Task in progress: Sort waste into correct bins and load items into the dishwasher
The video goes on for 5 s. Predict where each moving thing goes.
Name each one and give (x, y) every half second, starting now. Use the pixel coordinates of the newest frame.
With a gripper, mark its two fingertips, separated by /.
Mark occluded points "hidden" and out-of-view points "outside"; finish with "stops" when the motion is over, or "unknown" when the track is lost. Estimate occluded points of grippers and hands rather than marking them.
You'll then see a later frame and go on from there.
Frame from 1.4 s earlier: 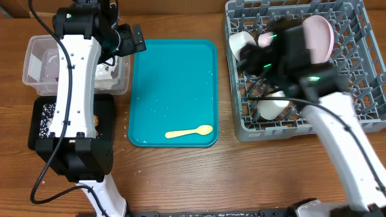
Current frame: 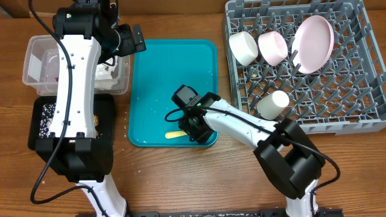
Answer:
yellow plastic spoon: (189, 131) (187, 127) (198, 118) (232, 105) (249, 100) (244, 108) stops
robot's right gripper: (188, 131)/(197, 138) (189, 130)/(190, 130) (196, 110)/(196, 110) (248, 76)/(248, 76) (247, 86)/(258, 84) (242, 77)/(276, 71) (275, 71)/(319, 64) (346, 63)/outside (306, 104)/(345, 106) (285, 119)/(318, 118) (281, 121)/(312, 120)

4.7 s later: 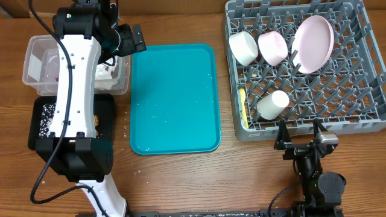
robot's left gripper: (113, 56)/(143, 46) (113, 56)/(143, 46) (112, 55)/(143, 46) (79, 4)/(125, 0) (94, 83)/(131, 83) (98, 119)/(132, 118) (101, 130)/(132, 126) stops

